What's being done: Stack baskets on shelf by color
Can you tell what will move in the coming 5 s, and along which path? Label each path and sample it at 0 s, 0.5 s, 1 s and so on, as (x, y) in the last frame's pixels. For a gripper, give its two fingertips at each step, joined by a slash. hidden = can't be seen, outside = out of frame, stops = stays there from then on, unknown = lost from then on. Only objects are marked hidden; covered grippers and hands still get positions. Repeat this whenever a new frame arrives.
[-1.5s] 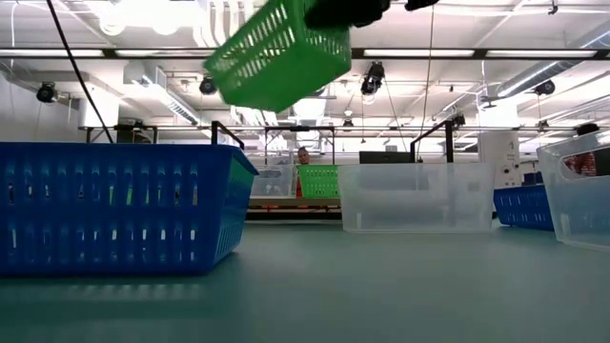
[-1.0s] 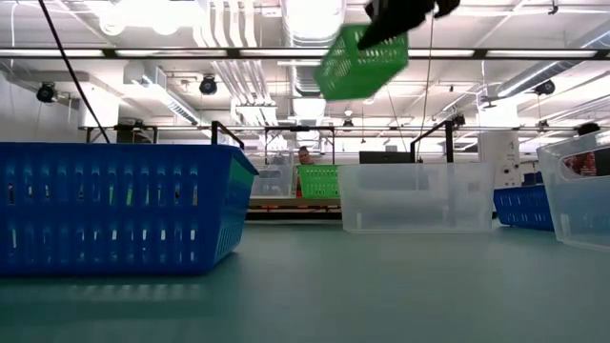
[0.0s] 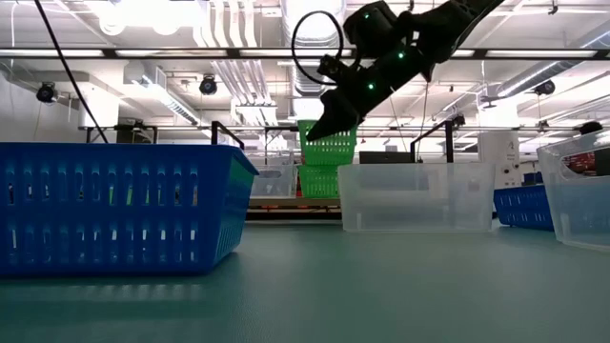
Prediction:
green plastic basket: (327, 143) (327, 152) (327, 162) (327, 171) (326, 177) stops
robot's right gripper: (308, 135)/(308, 135) (308, 136)/(308, 136) (309, 138)/(309, 138) (305, 151)/(307, 148) (315, 131)/(318, 128) (367, 149)/(367, 149) (355, 165)/(355, 165) (354, 113)/(354, 113) (378, 31)/(378, 31) outside (294, 74)/(263, 76)

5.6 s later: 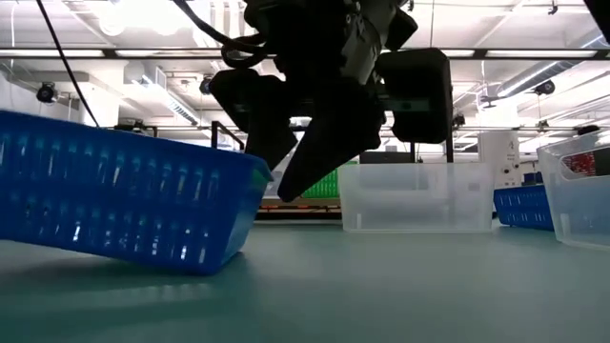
blue plastic basket: (126, 194) (132, 209) (205, 143) (278, 78) (355, 105) (388, 145) (389, 158) (389, 160) (390, 163) (391, 169) (394, 180)
robot's right gripper: (273, 200)/(241, 192) (263, 199)/(250, 196) (248, 167)/(248, 166) (312, 43)/(312, 43) (371, 91)/(371, 91) (396, 130)/(396, 130) (396, 147)/(396, 147) (398, 154)/(398, 154) (396, 160)/(396, 160) (396, 159)/(396, 159) (398, 153)/(397, 151)

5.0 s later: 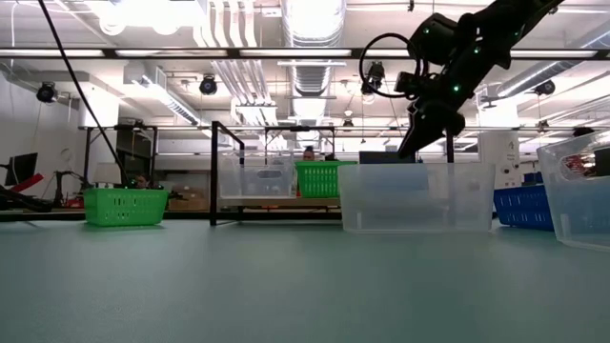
clear plastic bin: (417, 197) (417, 197) (417, 197) (417, 197) (417, 197) (406, 197) (392, 197) (383, 197) (346, 195) (340, 195) (340, 195)
robot's left gripper: outside outside outside outside (374, 98)/(381, 95) (378, 102)/(387, 98) (361, 63)/(365, 54) (344, 52)/(345, 35) (340, 56)/(344, 41) (362, 97)/(372, 89) (371, 166)/(381, 163)
robot's right gripper: (398, 153)/(397, 151) (394, 104)/(393, 104) (440, 75)/(439, 76) (506, 123)/(505, 123) (497, 152)/(496, 152) (473, 165)/(472, 165) (476, 145)/(475, 145) (465, 169)/(465, 168) (436, 142)/(434, 143) (432, 135)/(431, 136) (436, 141)/(434, 142)

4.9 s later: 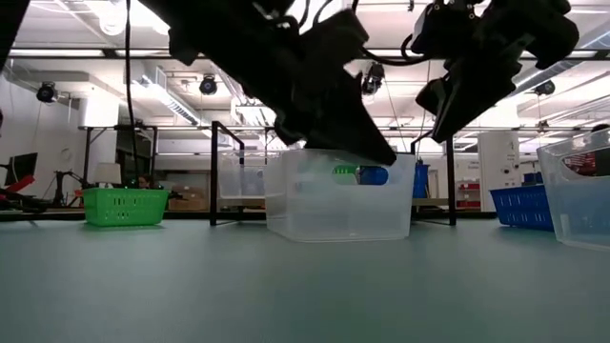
clear plastic bin: (340, 195) (341, 195) (331, 135) (282, 51) (271, 99) (269, 118) (266, 127) (264, 130) (261, 135) (260, 146) (260, 146)
robot's left gripper: (373, 160)/(384, 156) (374, 167)/(374, 167) (329, 66)/(329, 66) (282, 8)/(282, 8) (275, 76)/(275, 76) (276, 102)/(276, 102) (270, 109)/(270, 109) (269, 110)/(269, 110) (266, 113)/(266, 113) (267, 111)/(266, 113) (276, 94)/(276, 95)
robot's right gripper: (434, 139)/(433, 139) (423, 151)/(422, 152) (406, 115)/(404, 116) (425, 66)/(423, 67) (434, 95)/(432, 96) stops

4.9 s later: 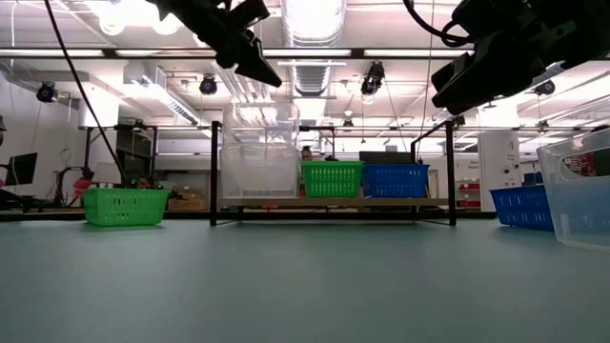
clear plastic bin: (260, 146) (261, 146) (262, 146) (262, 150) (261, 157) stops
blue plastic basket: (545, 208) (545, 208) (545, 208) (545, 208) (545, 208) (545, 208) (545, 208) (545, 208) (545, 208) (545, 208) (497, 157)
robot's left gripper: (277, 85)/(277, 86) (276, 90)/(276, 90) (274, 108)/(274, 108) (276, 107)/(276, 107) (272, 113)/(272, 116) (284, 57)/(285, 58) outside outside outside stops
robot's right gripper: (436, 96)/(434, 97) (436, 96)/(434, 97) (436, 96)/(434, 97) (436, 96)/(434, 97) (436, 96)/(434, 97) (437, 99)/(435, 100) (435, 89)/(433, 91) (576, 166)/(575, 166) (583, 180)/(580, 179) (588, 219)/(582, 213) (585, 207)/(585, 207)

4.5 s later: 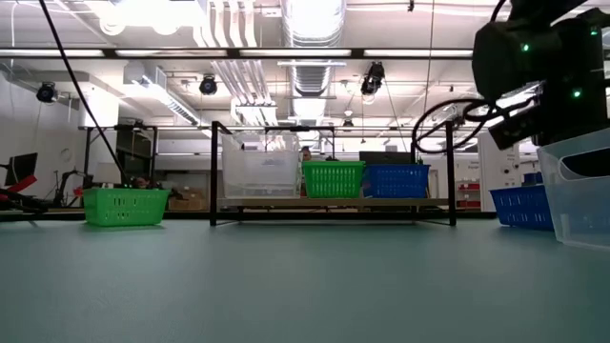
blue plastic basket: (545, 208) (497, 157) (448, 105) (399, 54) (398, 87) (396, 119) (395, 152) (392, 155) (392, 157) (393, 163) (393, 172)
robot's right gripper: (588, 219)/(582, 213) (585, 207)/(585, 207) (523, 111)/(523, 111) (393, 41)/(393, 41) (381, 120)/(381, 120) (386, 141)/(386, 141) (386, 150)/(386, 150) (385, 152)/(383, 151) (388, 137)/(387, 136) (386, 148)/(385, 148) (400, 145)/(397, 145)

